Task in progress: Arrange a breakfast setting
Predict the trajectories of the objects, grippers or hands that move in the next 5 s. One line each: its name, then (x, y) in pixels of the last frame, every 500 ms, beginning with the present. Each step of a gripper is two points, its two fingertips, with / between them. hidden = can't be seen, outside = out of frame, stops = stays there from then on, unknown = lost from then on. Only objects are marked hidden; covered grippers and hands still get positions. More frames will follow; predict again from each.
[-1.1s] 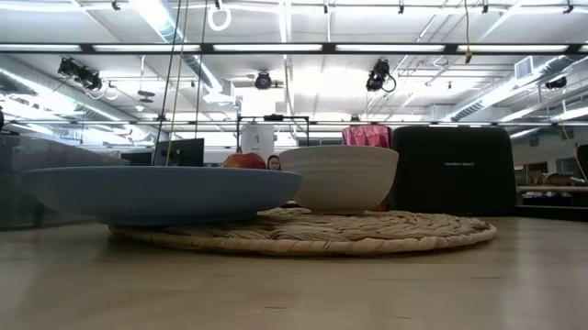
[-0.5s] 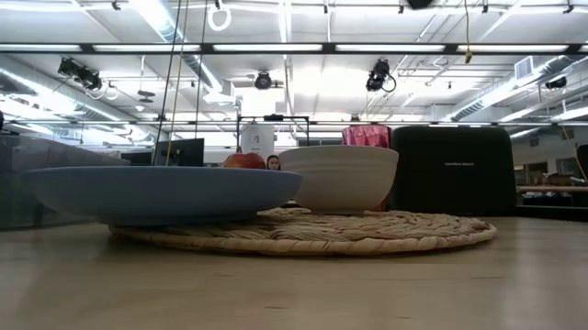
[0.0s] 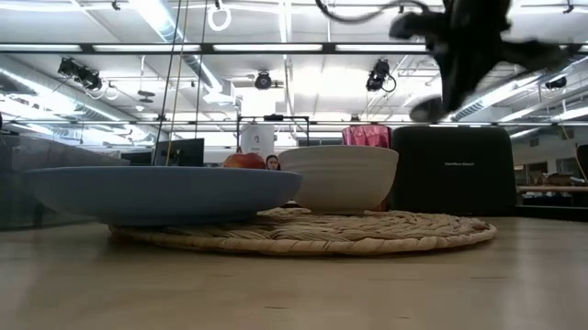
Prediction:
metal spoon with dark handle: (443, 112) (436, 144) (429, 176) (427, 201) (432, 211) (437, 213) stops
robot's left gripper: outside outside outside outside outside outside outside outside (151, 21)/(144, 2) (145, 58)/(134, 42) (157, 83)/(145, 68)
robot's right gripper: (447, 108)/(448, 109) (428, 196)/(430, 196) (417, 199)/(418, 200) (413, 208)/(414, 209) (410, 208)/(422, 216) (425, 173)/(438, 181) (372, 13)/(373, 19) outside outside (466, 15)/(464, 18) (451, 84)/(450, 86)

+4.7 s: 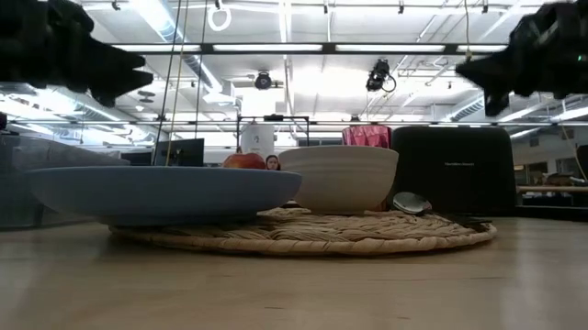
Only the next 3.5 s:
robot's left gripper: (155, 78)/(145, 63) (156, 85)/(143, 71) (147, 81)/(124, 68) (149, 73)/(126, 58) stops
robot's right gripper: (453, 64)/(451, 66) (452, 97)/(451, 99) stops

